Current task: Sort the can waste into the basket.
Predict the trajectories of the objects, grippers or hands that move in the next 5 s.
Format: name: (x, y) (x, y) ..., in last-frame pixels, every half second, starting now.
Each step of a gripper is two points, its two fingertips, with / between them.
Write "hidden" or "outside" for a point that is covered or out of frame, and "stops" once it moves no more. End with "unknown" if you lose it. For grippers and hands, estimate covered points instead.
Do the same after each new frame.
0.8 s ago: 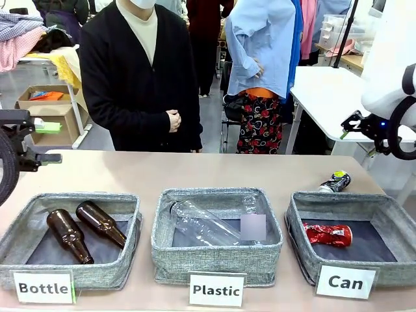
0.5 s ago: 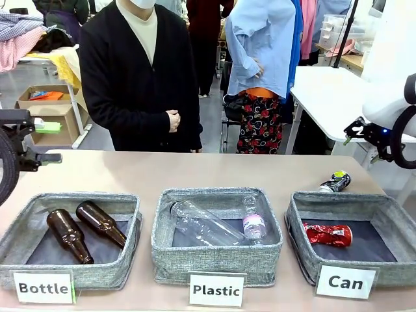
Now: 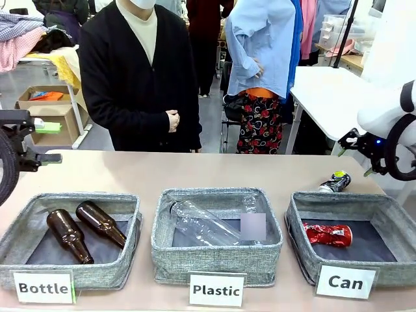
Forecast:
black and yellow can: (335, 183) (335, 183) (335, 183) (335, 183) (334, 184) (335, 183) (338, 174) (342, 158) (368, 161) (398, 193) (399, 203)
robot's right gripper: (364, 175)/(340, 156) (354, 190)/(329, 173) (352, 188)/(328, 172) (347, 192)/(323, 176) (336, 193)/(330, 189) (333, 190)/(332, 189) (334, 190)/(331, 188) (332, 156)/(329, 155) (342, 169)/(339, 168) (387, 214)/(387, 215) (389, 220)/(393, 222)

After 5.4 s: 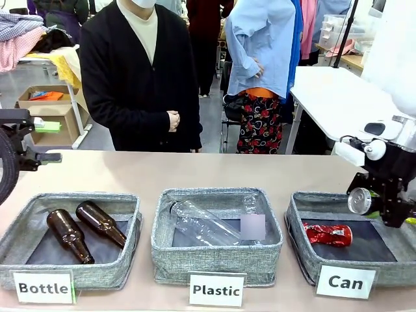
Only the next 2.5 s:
black and yellow can: (384, 205) (374, 202) (351, 249) (355, 254) stops
robot's right gripper: (362, 223)/(365, 226) (348, 207)/(361, 224) (348, 206)/(361, 225) (338, 199)/(338, 206) (315, 154)/(315, 130) (306, 141)/(308, 111)

